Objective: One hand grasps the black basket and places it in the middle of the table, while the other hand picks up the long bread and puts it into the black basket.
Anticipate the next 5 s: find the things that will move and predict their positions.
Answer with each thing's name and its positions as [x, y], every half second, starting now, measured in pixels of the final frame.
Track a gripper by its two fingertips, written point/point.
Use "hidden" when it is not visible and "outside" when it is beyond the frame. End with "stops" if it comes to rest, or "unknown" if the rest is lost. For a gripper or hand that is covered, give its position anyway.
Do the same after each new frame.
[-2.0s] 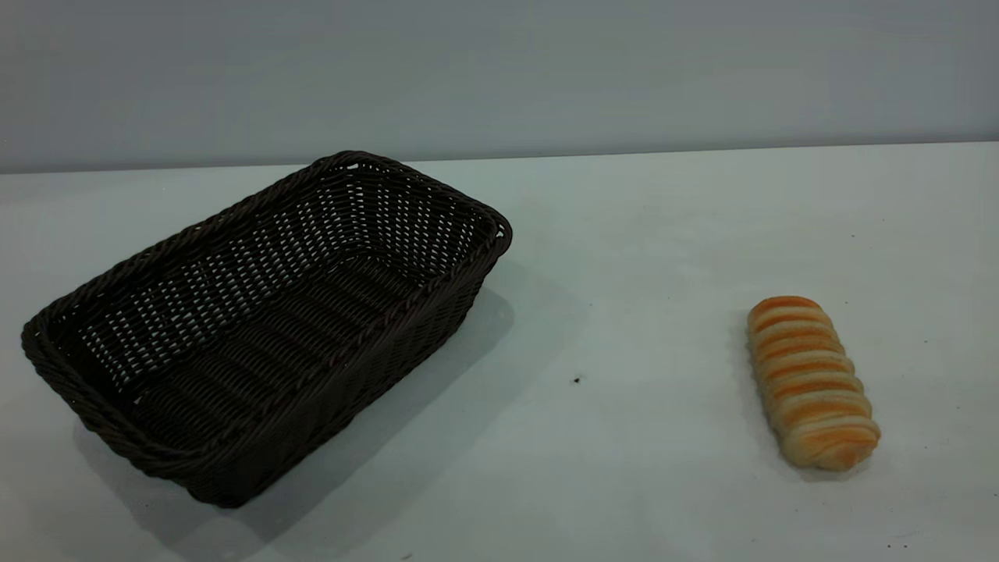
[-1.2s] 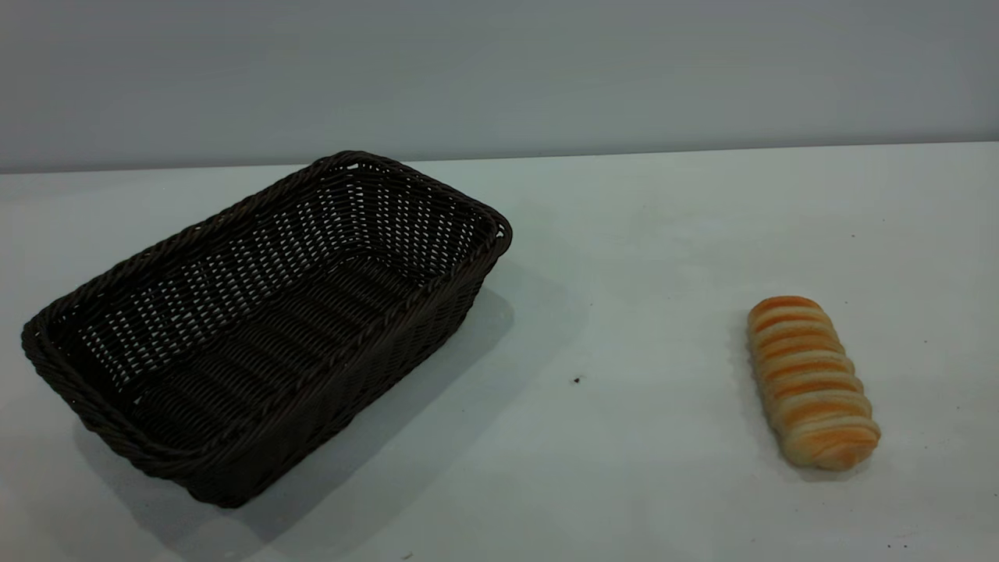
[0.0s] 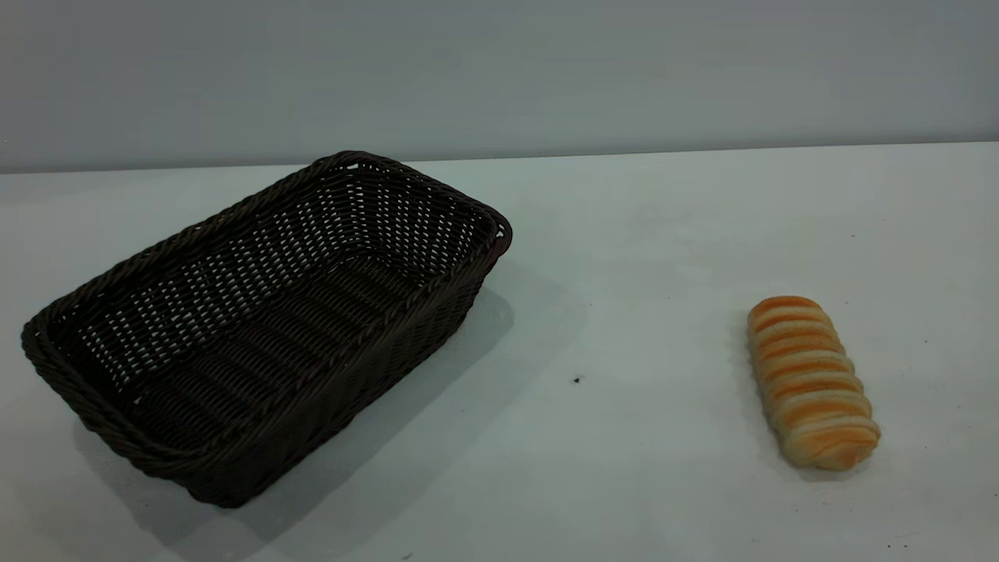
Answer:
black wicker basket: [272, 325] [272, 325] [272, 325] [272, 325] [272, 325] [293, 320] [334, 311] [375, 302] [391, 315] [400, 323] [400, 323]
robot's left gripper: outside outside outside [1, 396]/[86, 347] [46, 446]/[122, 396] [106, 447]/[123, 435] [145, 348]/[164, 341] [223, 294]/[239, 291] [253, 318]/[270, 315] [167, 226]/[235, 221] outside
robot's right gripper: outside outside outside outside outside outside outside outside outside outside [971, 227]/outside

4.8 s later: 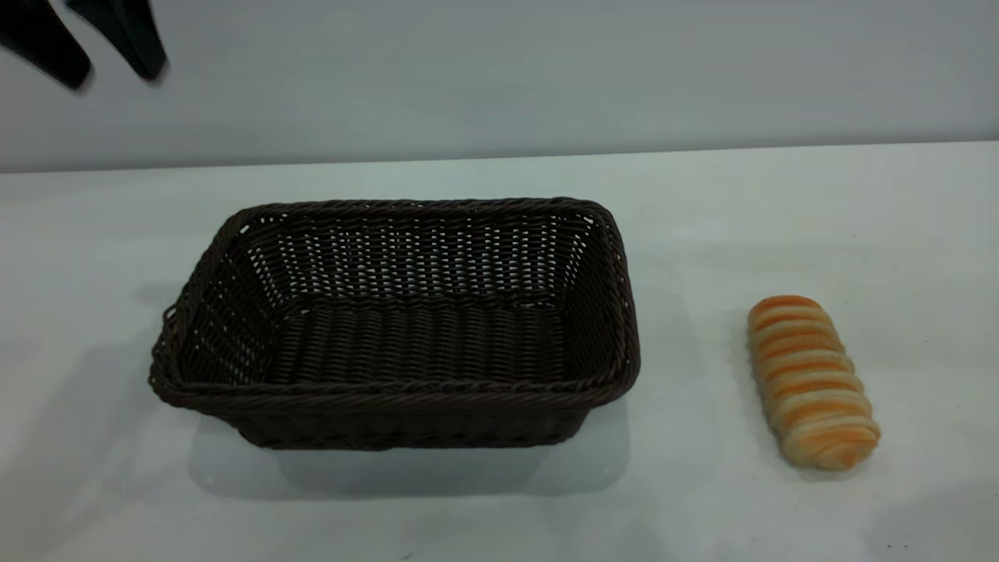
long ridged bread: [812, 382] [812, 382] [808, 341] [793, 279] [554, 306] [500, 327] [531, 334] stops
robot's left gripper: [82, 69]/[161, 61] outside outside outside outside outside outside outside outside outside outside
robot's right gripper: outside [871, 263]/[916, 266] [814, 388]/[849, 390] [818, 275]/[821, 276] [499, 210]/[505, 209] [526, 185]/[573, 180] [973, 224]/outside outside outside outside outside

